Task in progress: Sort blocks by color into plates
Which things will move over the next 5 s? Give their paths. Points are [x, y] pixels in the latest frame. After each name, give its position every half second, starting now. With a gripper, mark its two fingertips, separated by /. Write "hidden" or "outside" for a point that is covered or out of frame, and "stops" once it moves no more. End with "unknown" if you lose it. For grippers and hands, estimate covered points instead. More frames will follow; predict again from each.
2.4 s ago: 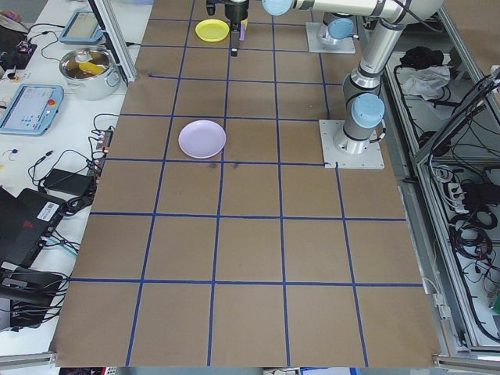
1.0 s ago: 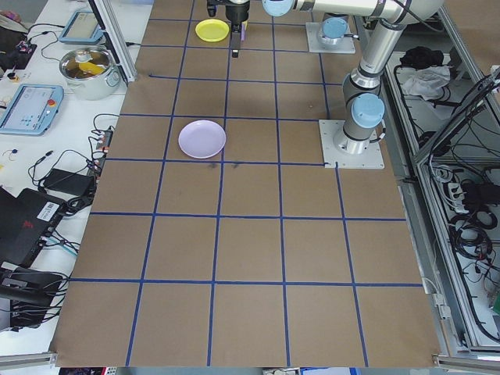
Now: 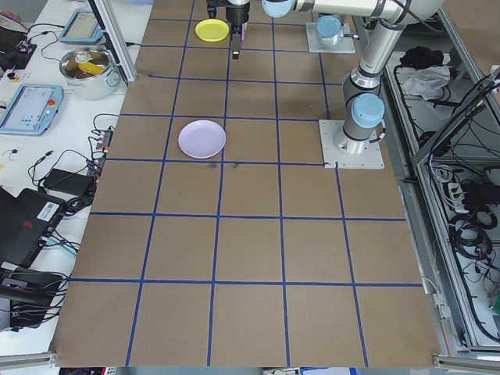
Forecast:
yellow block: [242, 23] [242, 23] [238, 21] [231, 18] [224, 14] [219, 16] [216, 23] [213, 28] stops
right gripper: [244, 27]/[242, 20] [244, 26]/[242, 21] [240, 24]/[238, 19] [232, 19]/[231, 15] [224, 15]/[224, 10] [219, 16]/[219, 11] [216, 20]/[217, 15] [216, 24]/[216, 18] [226, 22]/[226, 16] [237, 24]/[236, 17] [243, 37]/[241, 31]

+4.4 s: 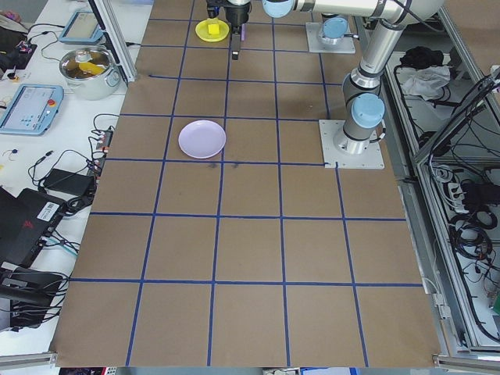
purple block: [240, 32] [240, 32] [240, 45] [239, 58] [240, 72] [241, 85] [242, 90] stops
left gripper: [235, 59]/[236, 52] [235, 59]/[236, 52] [235, 61]/[236, 53] [235, 62]/[236, 54] [235, 63]/[236, 56] [235, 64]/[236, 56] [232, 66]/[233, 59] [227, 70]/[228, 62] [222, 74]/[222, 66] [226, 81]/[226, 73] [231, 89]/[231, 80]
right gripper: [235, 21]/[235, 15] [243, 35]/[241, 28] [243, 48]/[241, 42] [243, 61]/[241, 56] [244, 73]/[241, 68] [247, 85]/[244, 78] outside outside outside outside outside

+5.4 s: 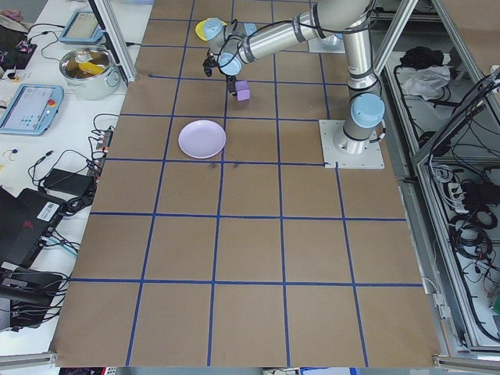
purple block: [242, 90] [242, 89] [243, 89] [242, 89] [227, 95] [215, 105] [207, 121] [199, 137] [196, 143] stops
left gripper: [234, 95]/[235, 86] [236, 94]/[236, 86] [238, 93]/[238, 86] [238, 93]/[238, 87] [223, 99]/[223, 93] [210, 107]/[211, 101] [203, 120]/[204, 112] [196, 132]/[198, 123] [199, 122]/[200, 113] [206, 100]/[207, 91] [213, 80]/[214, 72]

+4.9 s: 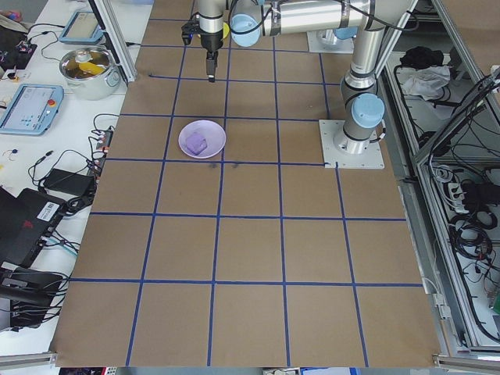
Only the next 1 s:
left gripper: [212, 82]/[212, 73] [219, 72]/[220, 64] [226, 63]/[227, 55]

